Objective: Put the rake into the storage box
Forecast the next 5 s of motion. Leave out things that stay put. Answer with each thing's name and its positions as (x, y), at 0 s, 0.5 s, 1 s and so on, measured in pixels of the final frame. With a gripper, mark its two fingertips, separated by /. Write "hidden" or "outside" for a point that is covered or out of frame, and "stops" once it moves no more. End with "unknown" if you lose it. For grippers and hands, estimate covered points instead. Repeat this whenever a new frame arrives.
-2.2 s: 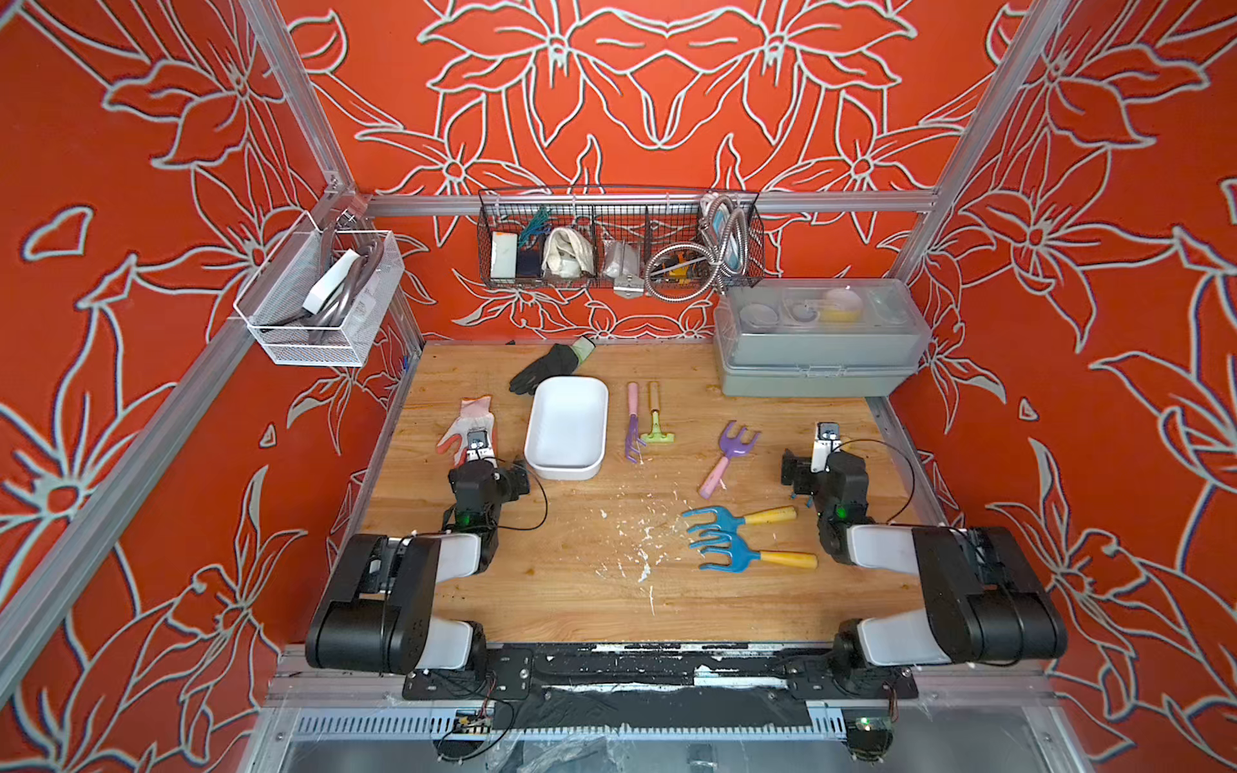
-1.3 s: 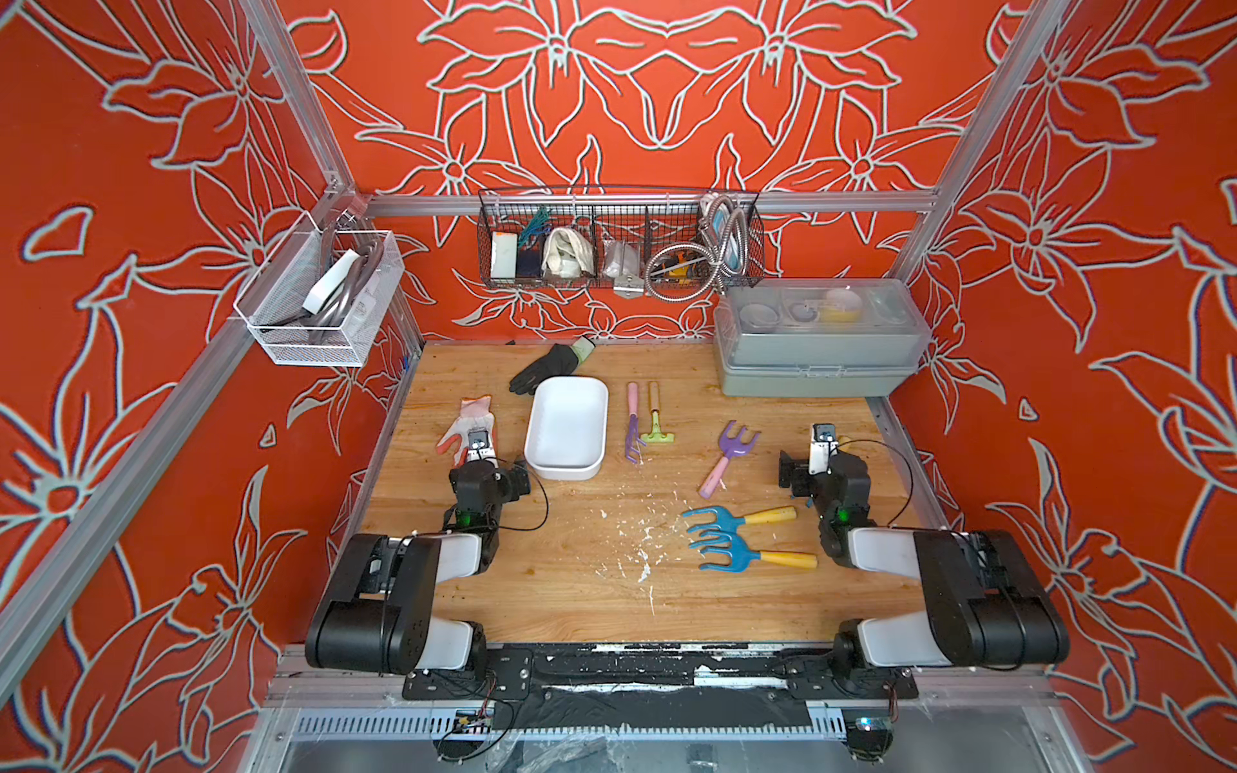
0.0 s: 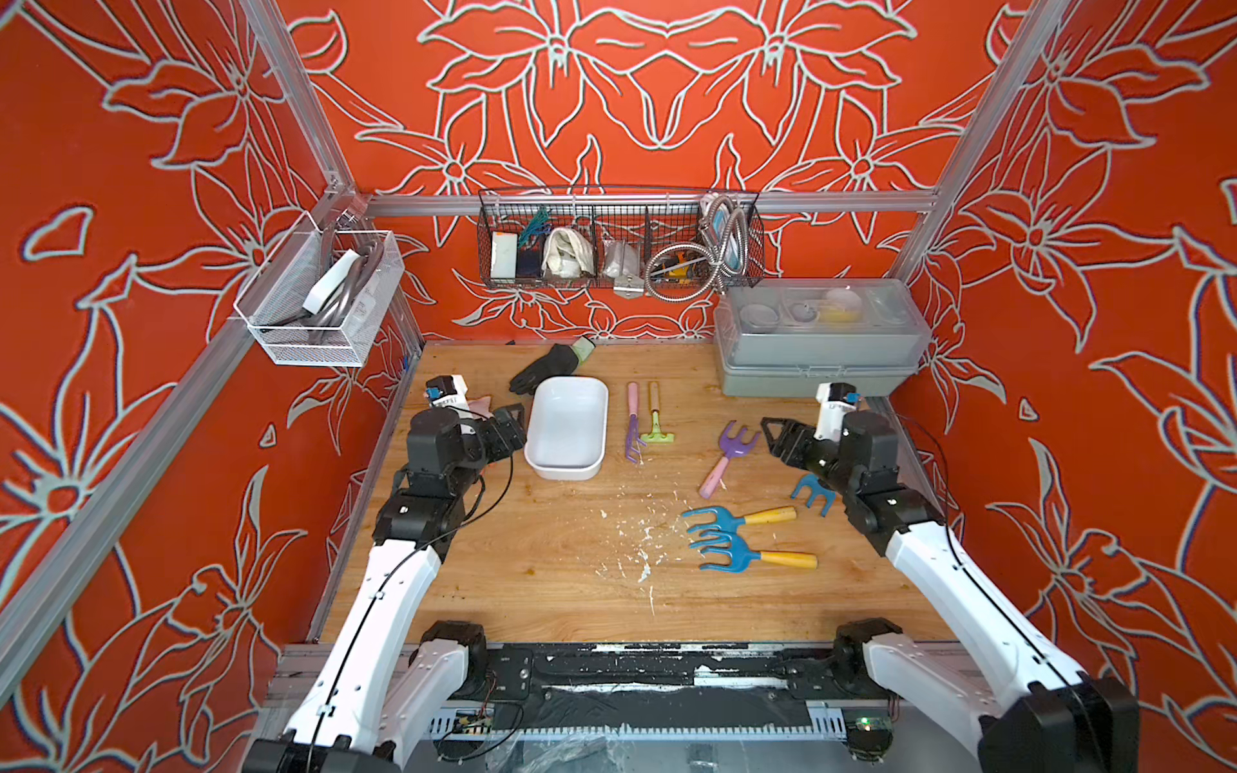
white storage box: (566, 427) (566, 427) (566, 427) (566, 427) (566, 427) (566, 428) (567, 436) (569, 453) (578, 493) (596, 523) (601, 524)
robot's left gripper: (486, 421)/(522, 408) (518, 421)/(546, 408) (514, 440)/(538, 429) (508, 432)/(532, 426) (517, 425)/(536, 423) (529, 422)/(538, 420) (534, 428)/(536, 427) (521, 455)/(524, 454) (544, 499)/(547, 498) (554, 523)/(557, 522) (561, 522)/(564, 522)
robot's right gripper: (763, 422)/(790, 430) (697, 430)/(722, 429) (671, 445)/(696, 437) (675, 443)/(700, 434) (676, 442)/(701, 433) (675, 443)/(700, 434) (682, 436)/(707, 427) stops

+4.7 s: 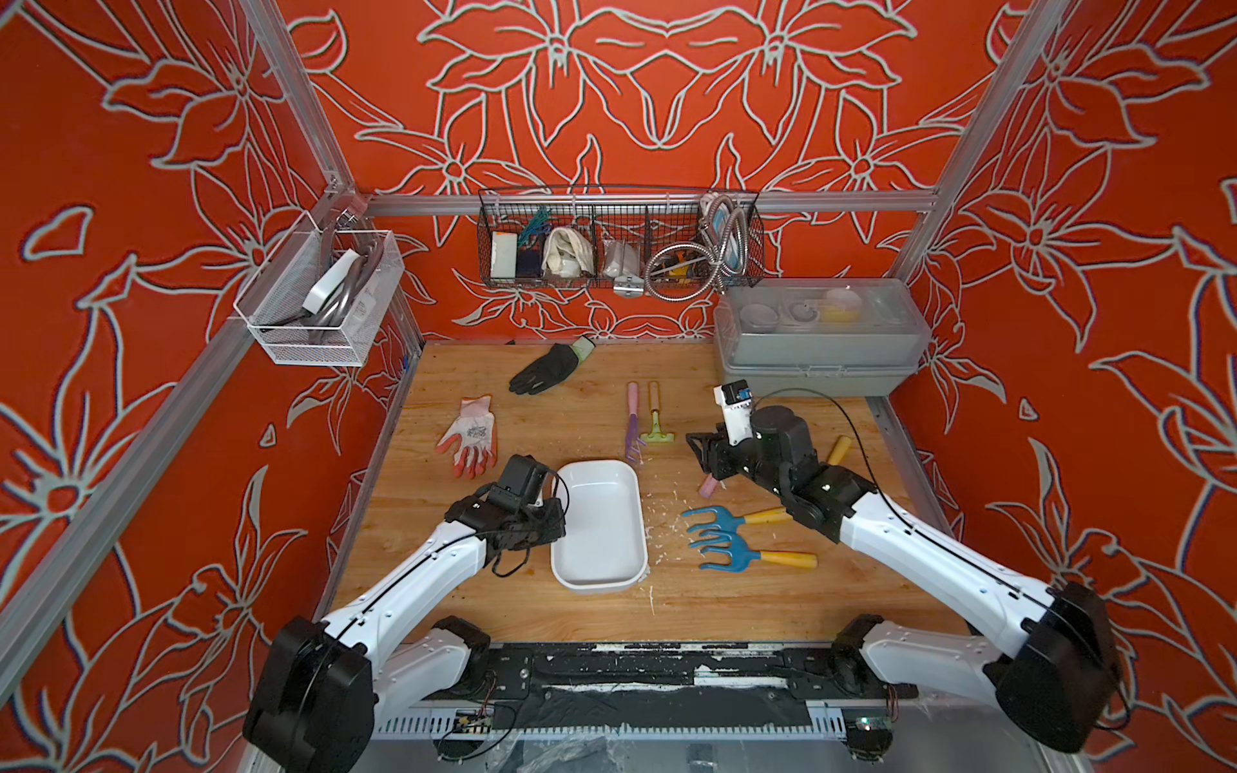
purple fork with pink handle: (727, 458) (727, 458) (727, 458) (727, 458) (727, 458) (727, 458) (727, 459) (725, 459) (712, 451) (682, 473) (642, 502)
robot's left gripper: (557, 526)/(560, 525) (556, 523)/(572, 519) (531, 482)/(568, 475) (520, 426)/(572, 426) (530, 417)/(568, 411) (541, 426)/(574, 419) (544, 428)/(577, 420) stops
robot's right gripper: (689, 436)/(717, 427) (690, 436)/(718, 427) (689, 437)/(721, 427) (691, 436)/(724, 427) (704, 442)/(734, 435) (710, 454)/(734, 455) (713, 463)/(735, 466) (722, 472)/(730, 474) (718, 448)/(727, 449) (681, 492)/(689, 491) (643, 523)/(651, 522)

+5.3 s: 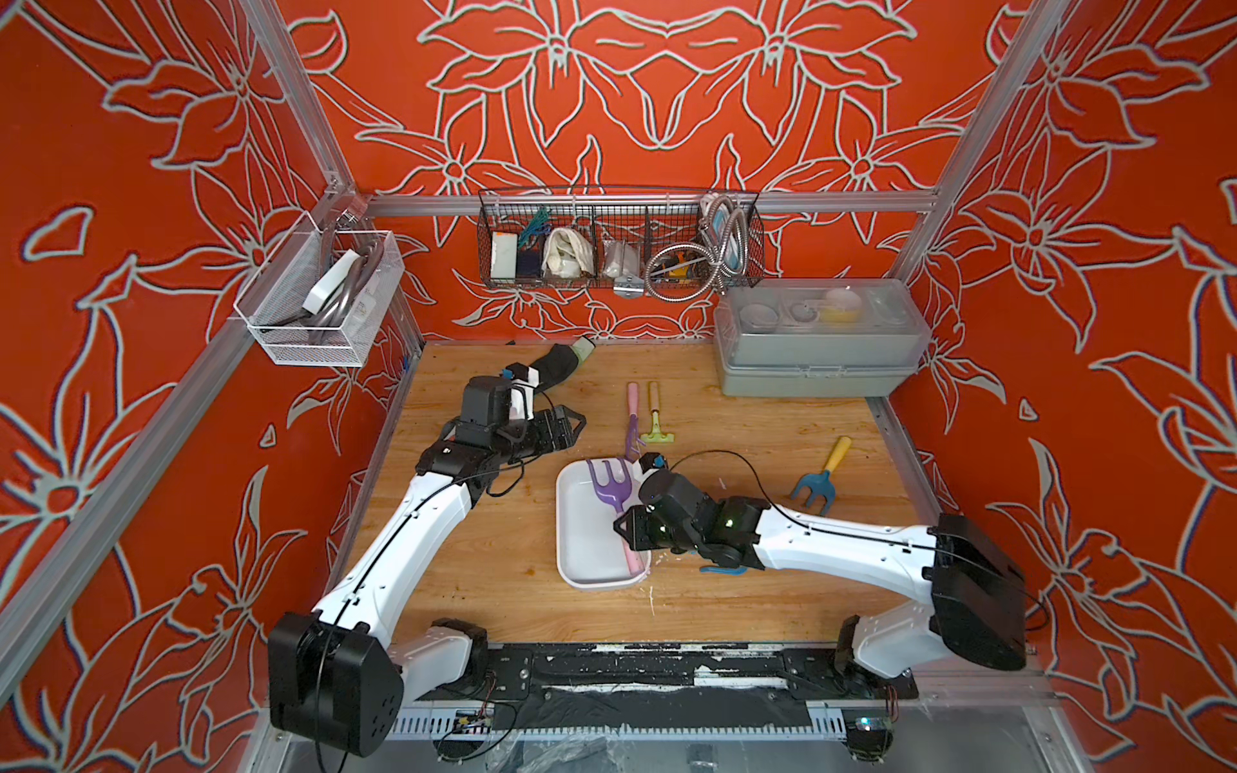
purple rake with pink handle: (632, 421) (632, 421) (632, 421) (632, 421) (632, 421) (632, 421) (632, 421) (632, 421) (628, 415) (618, 402) (613, 400)
robot's left gripper: (553, 429)/(584, 420) (553, 429)/(584, 420) (553, 429)/(584, 420) (553, 429)/(584, 420) (573, 418)/(599, 410) (603, 415)/(630, 413) (628, 420)/(652, 425) (629, 421)/(646, 426) (627, 421)/(634, 422) (611, 407)/(612, 407) (606, 384)/(608, 385)
robot's right gripper: (618, 525)/(626, 524) (605, 529)/(613, 530) (599, 523)/(610, 524) (615, 501)/(635, 500) (684, 445)/(713, 442) (682, 434)/(709, 430) (696, 448)/(723, 442) (703, 462)/(730, 457) (707, 467)/(734, 463) stops

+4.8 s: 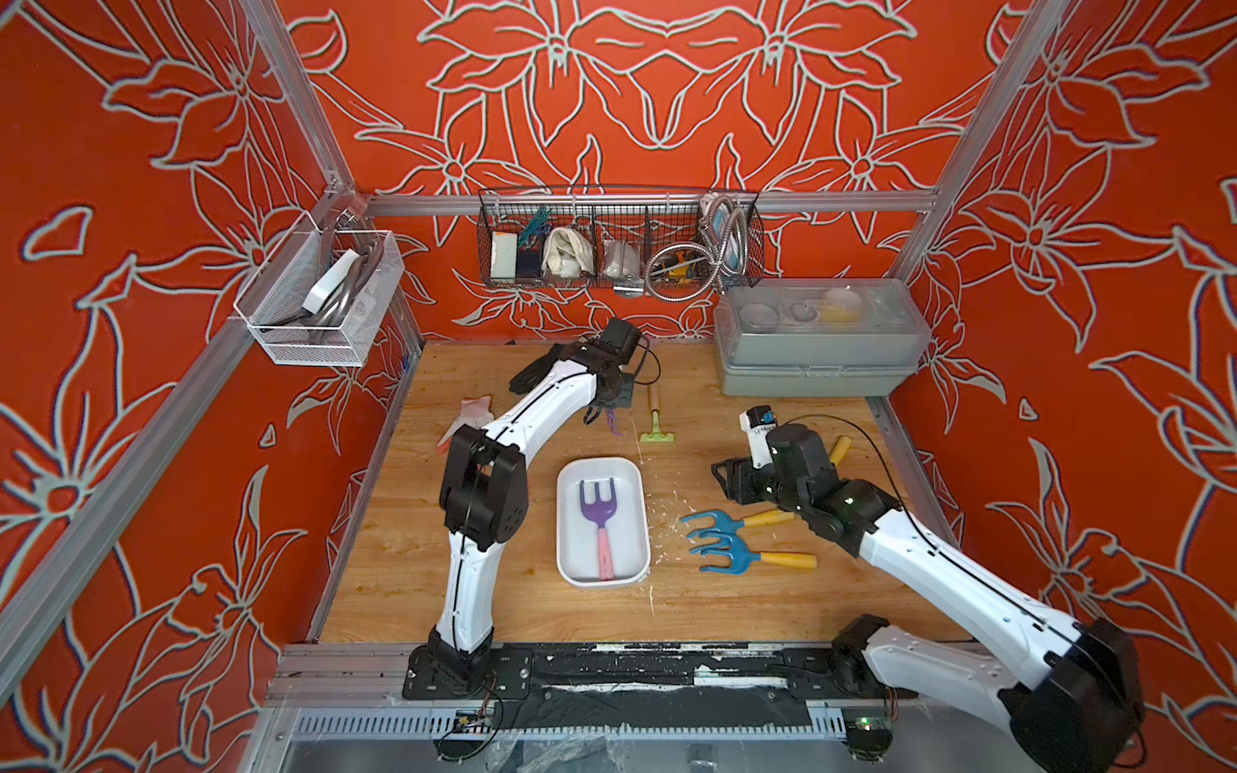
purple rake with pink handle: (613, 394) (613, 412) (620, 446) (624, 462) (618, 467) (615, 489) (598, 520) (590, 525) stops
robot's left gripper: (609, 395)/(610, 395) (601, 419)/(602, 419) (607, 461)/(608, 461) (608, 475)/(609, 475) (591, 486)/(609, 483) (548, 490)/(579, 486) (537, 495)/(570, 491) (544, 455)/(580, 454) (562, 424)/(592, 419) (575, 433)/(598, 426) (568, 431)/(586, 420)
robot's right gripper: (716, 468)/(743, 464) (704, 470)/(729, 467) (668, 443)/(690, 444) (629, 441)/(645, 445) (613, 446)/(616, 447) (608, 472)/(613, 473) (591, 506)/(597, 507) (584, 491)/(602, 492) (633, 425)/(656, 422) (643, 407)/(664, 402) (643, 390)/(663, 386)

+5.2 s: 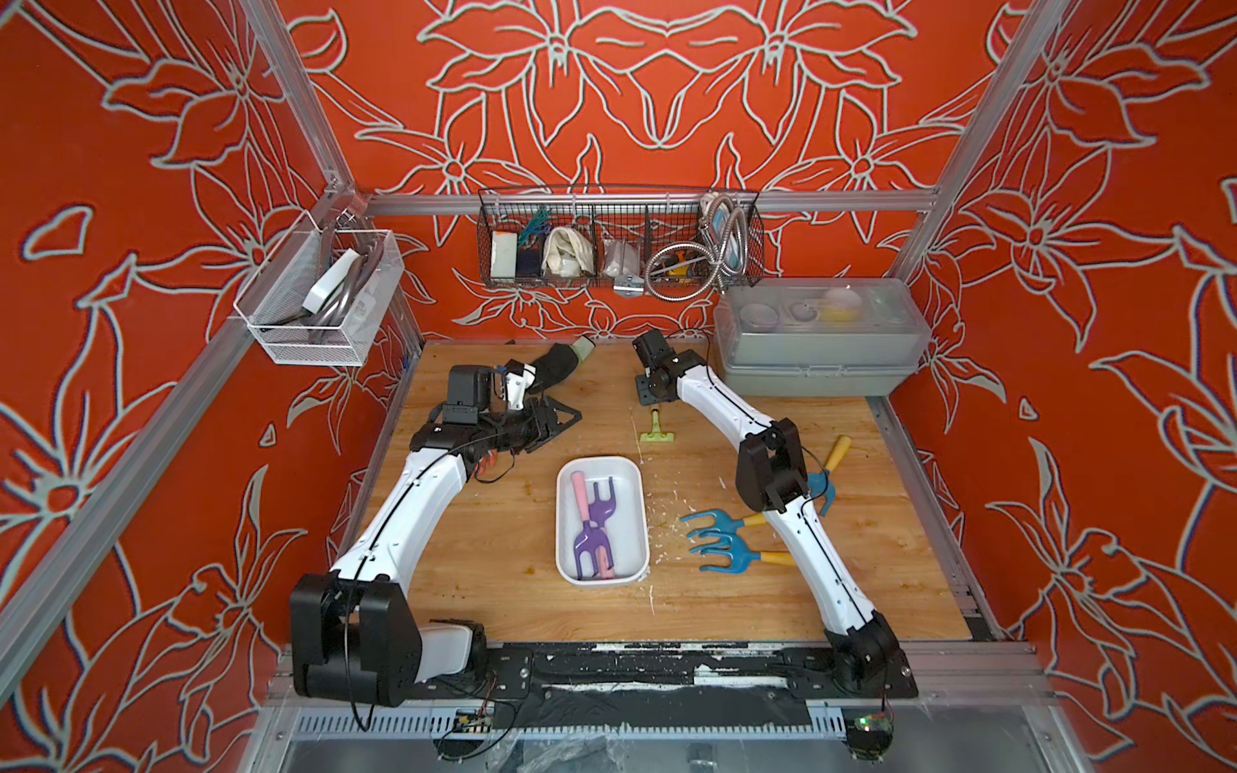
green rake with wooden handle: (655, 414) (660, 416) (680, 422) (698, 445) (676, 481) (641, 508) (614, 525) stops
robot's left gripper: (565, 428)/(580, 417) (561, 426)/(576, 414) (560, 427)/(576, 416) (591, 443)/(611, 439) (575, 473)/(599, 471) (549, 502)/(574, 497) (544, 510)/(570, 504) (545, 509)/(572, 503) (548, 493)/(575, 488) (575, 491)/(601, 490) (637, 500)/(664, 509)
robot's right gripper: (646, 393)/(665, 390) (650, 398)/(658, 397) (671, 409)/(680, 407) (687, 427)/(697, 428) (667, 456)/(676, 456) (620, 488)/(629, 488) (599, 496)/(608, 496) (597, 492)/(614, 493) (612, 470)/(631, 468) (709, 466)/(733, 467) (759, 490)/(790, 493)

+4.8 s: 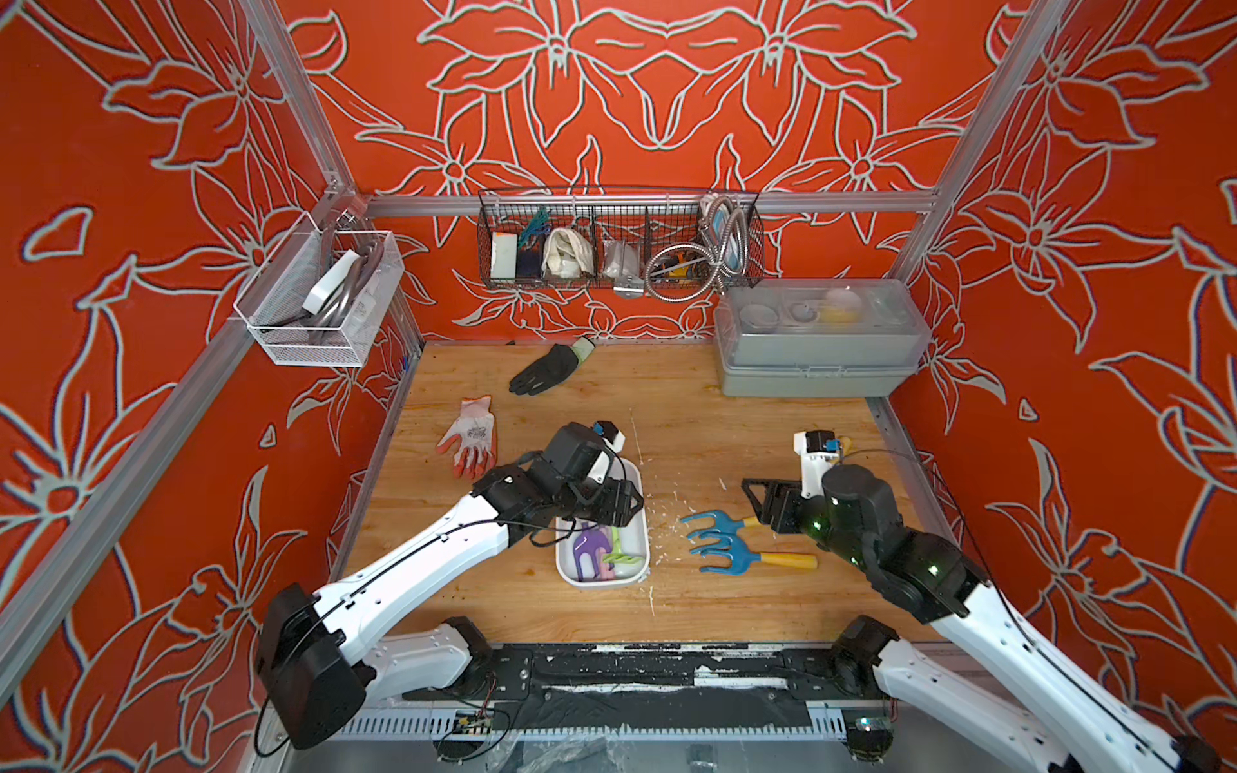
blue rake with yellow handle: (754, 555) (754, 555) (754, 555) (754, 555) (754, 555) (756, 559) (757, 563) (750, 558) (722, 549) (678, 536) (610, 487)
robot's left gripper: (615, 498)/(642, 503) (680, 517)/(704, 534) (739, 530)/(757, 556) (772, 543)/(784, 571) (779, 546)/(791, 574) (775, 557)/(784, 580) (776, 561)/(781, 575) (767, 553)/(770, 563) (752, 543)/(755, 554) (703, 524)/(709, 534) (615, 458)/(624, 462)
robot's right gripper: (746, 482)/(776, 484) (794, 483)/(822, 486) (826, 458)/(845, 458) (845, 456)/(858, 452) (809, 466)/(825, 463) (801, 467)/(818, 466) (799, 469)/(815, 468) (801, 470)/(818, 469) (835, 457)/(854, 454) (815, 444)/(842, 442) (733, 450)/(759, 448)

